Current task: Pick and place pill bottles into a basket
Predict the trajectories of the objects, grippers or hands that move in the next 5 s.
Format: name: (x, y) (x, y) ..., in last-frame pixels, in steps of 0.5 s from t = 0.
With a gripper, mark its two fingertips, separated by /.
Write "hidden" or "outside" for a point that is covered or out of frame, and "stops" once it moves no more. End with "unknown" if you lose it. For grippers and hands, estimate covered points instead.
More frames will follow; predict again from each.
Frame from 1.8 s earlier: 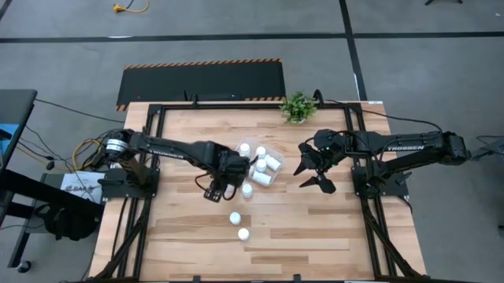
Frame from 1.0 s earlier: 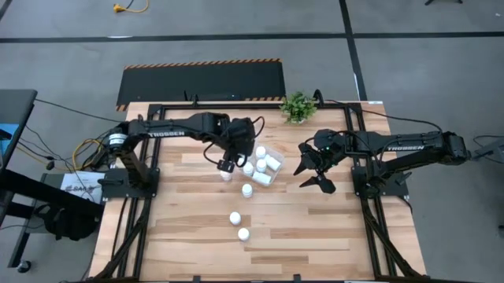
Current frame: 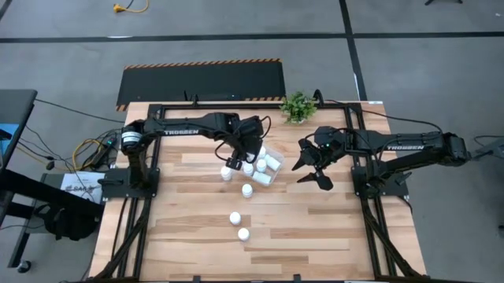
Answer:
robot's left gripper: (252, 149)/(249, 156) (252, 151)/(248, 158) (251, 151)/(248, 158) (251, 152)/(248, 159) (252, 151)/(247, 160) (250, 149)/(246, 159) (233, 162)/(228, 171) (232, 174)/(228, 184) (230, 175)/(225, 185) (223, 175)/(218, 185) (214, 171)/(208, 185)

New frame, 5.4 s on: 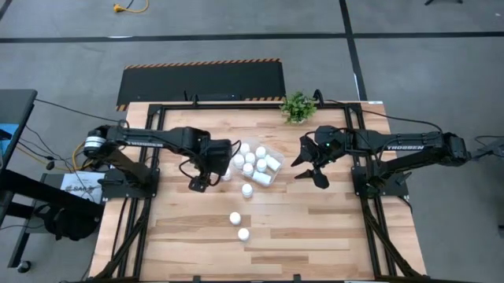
robot's left gripper: (217, 169)/(210, 183) (226, 165)/(220, 180) (226, 164)/(222, 179) (226, 164)/(222, 178) (228, 165)/(223, 179) (227, 166)/(223, 179) (228, 166)/(223, 180) (227, 167)/(224, 178) (227, 169)/(225, 176) (226, 171)/(224, 178) (231, 161)/(229, 168)

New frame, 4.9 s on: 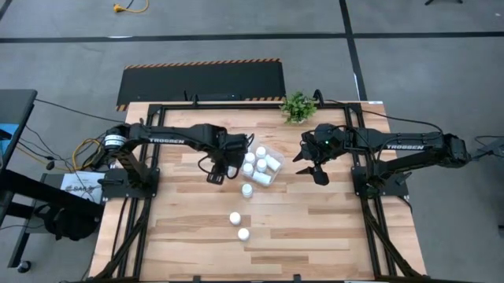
white pill bottle: (231, 170) (238, 150) (247, 141) (254, 140) (256, 138) (256, 137) (257, 138) (258, 140) (259, 142) stops
robot's left gripper: (229, 164)/(227, 171) (240, 140)/(238, 148) (248, 138)/(246, 146) (256, 136)/(254, 143) (256, 133)/(254, 140) (255, 132)/(254, 140) (255, 134)/(254, 142) (255, 134)/(255, 142) (254, 138)/(254, 146) (254, 137)/(253, 145) (252, 142)/(251, 149)

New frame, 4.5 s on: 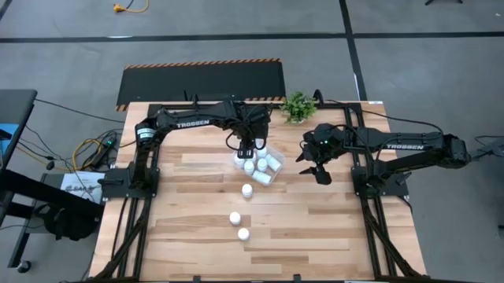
robot's left gripper: (254, 137)/(253, 145) (252, 142)/(251, 149) (254, 143)/(253, 151) (253, 142)/(251, 151) (242, 138)/(240, 148) (229, 156)/(227, 166) (217, 179)/(213, 188) (215, 181)/(212, 191) (235, 188)/(232, 199) (238, 200)/(233, 210) (237, 206)/(232, 218)
robot's right gripper: (299, 173)/(296, 162) (299, 173)/(296, 162) (299, 173)/(296, 163) (299, 173)/(296, 163) (298, 173)/(296, 162) (293, 170)/(293, 161) (292, 172)/(292, 164) (290, 174)/(292, 165) (292, 181)/(293, 170) stops

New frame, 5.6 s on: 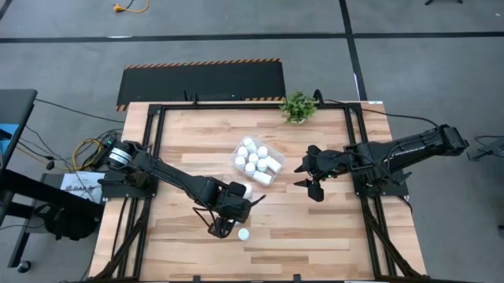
white pill bottle: (235, 219) (235, 219) (235, 219) (235, 220) (235, 219) (235, 216) (235, 213) (239, 201) (248, 179) (257, 165) (264, 164)
robot's left gripper: (239, 210)/(233, 223) (239, 211)/(233, 224) (241, 211)/(235, 224) (241, 212)/(234, 224) (241, 211)/(235, 223) (239, 215)/(235, 222) (237, 210)/(233, 218) (239, 191)/(235, 199) (251, 162)/(248, 170) (261, 157)/(257, 165) (270, 158)/(266, 166)
robot's right gripper: (294, 184)/(294, 173) (294, 184)/(294, 173) (293, 184)/(294, 173) (293, 184)/(294, 173) (293, 184)/(294, 173) (293, 184)/(294, 173) (293, 184)/(293, 173) (292, 184)/(293, 172) (292, 183)/(293, 172) (291, 178)/(293, 167) (291, 173)/(293, 163)

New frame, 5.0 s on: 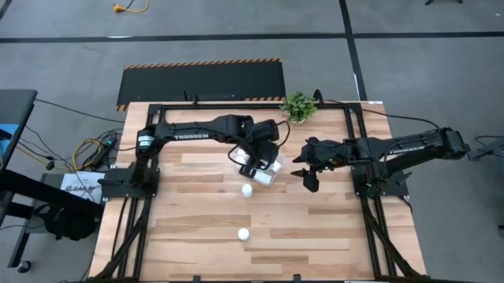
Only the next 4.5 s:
white pill bottle: (264, 164) (267, 164) (268, 165) (269, 166) (270, 168) stops

